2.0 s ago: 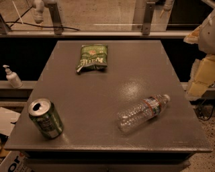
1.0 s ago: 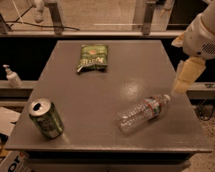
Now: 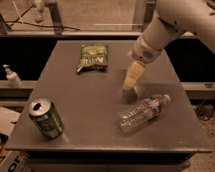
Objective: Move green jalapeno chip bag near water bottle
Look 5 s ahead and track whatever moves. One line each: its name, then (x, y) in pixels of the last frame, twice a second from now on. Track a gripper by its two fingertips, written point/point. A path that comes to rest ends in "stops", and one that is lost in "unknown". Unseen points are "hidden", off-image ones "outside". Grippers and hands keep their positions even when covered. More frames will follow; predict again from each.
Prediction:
green jalapeno chip bag: (93, 58) (93, 58) (93, 58) (93, 58) (93, 58) (92, 58) (91, 55) (92, 54) (97, 54) (101, 55) (105, 59)
robot gripper: (126, 88)/(128, 55) (117, 83)/(118, 50) (107, 78)/(108, 45) (104, 76)/(108, 44) (99, 73)/(106, 42) (98, 66)/(103, 47) (95, 61)/(98, 54) (97, 59)/(98, 55) (103, 55)/(104, 52) (109, 53)/(109, 51) (115, 56)/(114, 53)

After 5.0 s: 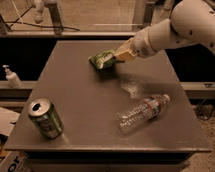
green jalapeno chip bag: (105, 59) (110, 66) (117, 72) (124, 77) (131, 80) (135, 82) (137, 82) (136, 80) stops
robot gripper: (115, 56)/(114, 53) (119, 65)/(119, 63) (126, 74)/(125, 72) (134, 81)/(134, 79) (141, 85)/(141, 83) (145, 88)/(145, 85) (145, 88)/(145, 85) (143, 91)/(148, 81) (142, 95)/(154, 76) (142, 98)/(159, 72) (144, 97)/(162, 72)

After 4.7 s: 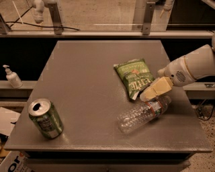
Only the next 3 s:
robot gripper: (142, 98)/(159, 72) (146, 97)/(164, 71) (150, 94)/(171, 68) (160, 90)/(185, 63) (161, 89)/(187, 61) (160, 86)/(186, 58) (161, 77)/(187, 49)

